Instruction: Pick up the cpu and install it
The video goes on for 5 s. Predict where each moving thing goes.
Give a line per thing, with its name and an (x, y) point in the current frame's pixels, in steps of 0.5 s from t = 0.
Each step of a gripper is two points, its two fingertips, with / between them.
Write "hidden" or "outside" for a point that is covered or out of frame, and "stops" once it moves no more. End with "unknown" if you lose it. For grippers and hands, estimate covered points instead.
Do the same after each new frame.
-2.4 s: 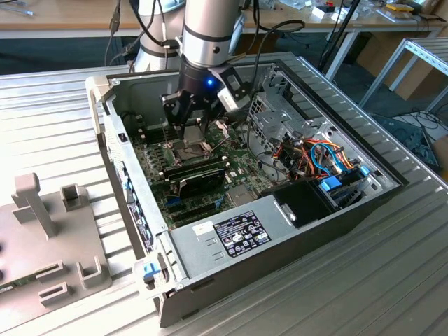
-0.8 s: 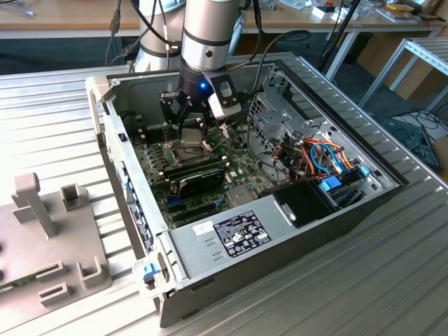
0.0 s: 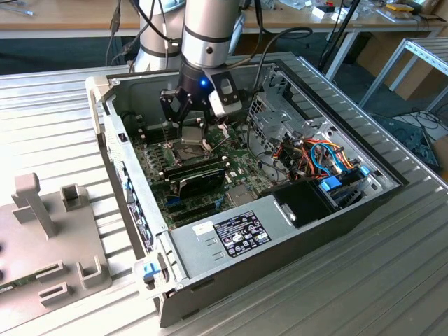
square silver CPU: (192, 135) (192, 134) (192, 133) (193, 133) (194, 132) (194, 131) (195, 127) (195, 124) stops
gripper: (203, 134)/(182, 133) (204, 132)/(182, 131) (204, 131)/(182, 131) (204, 130)/(183, 131) (203, 129)/(183, 132) (203, 126)/(184, 131) (204, 122)/(185, 127) (205, 118)/(185, 123) stops

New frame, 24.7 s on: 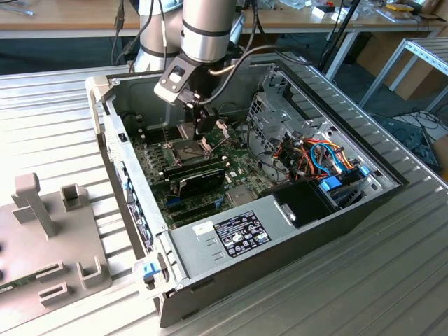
square silver CPU: (189, 131) (189, 132) (189, 133) (189, 134) (188, 135) (188, 137) (188, 139) (188, 141) (187, 143) (187, 145) (186, 147)
gripper: (198, 137)/(190, 122) (198, 139)/(190, 124) (198, 139)/(190, 125) (198, 139)/(190, 125) (198, 140)/(190, 126) (197, 141)/(189, 127) (197, 144)/(188, 130) (198, 145)/(189, 131) (197, 148)/(189, 134) stops

